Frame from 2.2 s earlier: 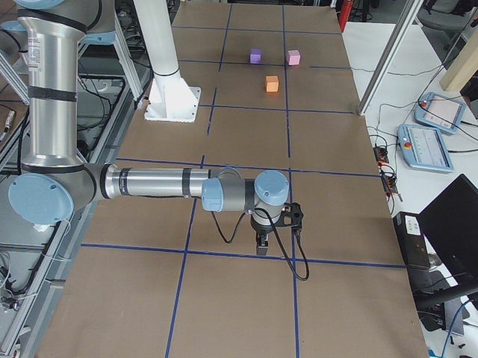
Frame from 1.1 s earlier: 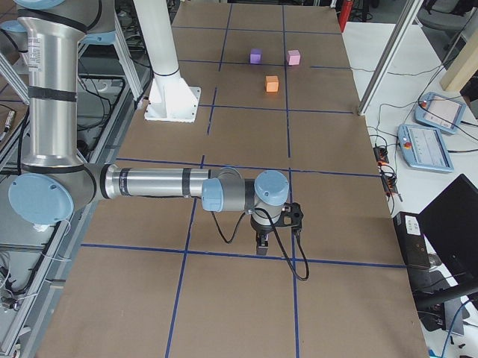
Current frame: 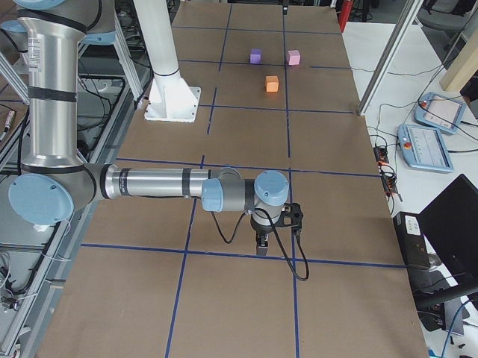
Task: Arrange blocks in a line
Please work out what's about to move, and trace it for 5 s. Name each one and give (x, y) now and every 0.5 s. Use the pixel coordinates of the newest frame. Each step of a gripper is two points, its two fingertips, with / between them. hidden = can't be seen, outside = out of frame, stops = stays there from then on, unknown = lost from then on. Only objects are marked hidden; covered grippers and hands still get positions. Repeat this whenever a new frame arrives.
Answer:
orange block: (272, 84) (272, 84) (272, 84) (272, 84) (272, 84) (272, 84) (272, 84) (273, 79) (274, 71) (277, 62) (279, 50)
right gripper: (285, 14)/(285, 8) (278, 41)/(278, 34) (277, 55)/(277, 48) (277, 69)/(276, 61) (276, 80)/(275, 72) (275, 83)/(274, 76) (274, 86)/(273, 79) (274, 83)/(273, 76) (276, 74)/(275, 67) (278, 64)/(277, 57) (281, 52)/(280, 46)

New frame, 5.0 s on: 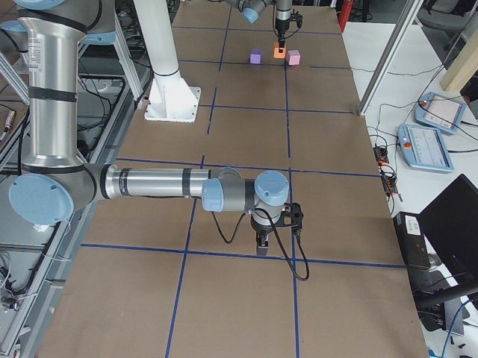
right gripper: (281, 52)/(280, 46) (279, 53)/(278, 47) (277, 55)/(276, 49) (276, 56)/(275, 50) (276, 56)/(275, 50) (276, 57)/(275, 50) (279, 49)/(278, 41) (285, 30)/(284, 24) (291, 7)/(290, 1) outside outside

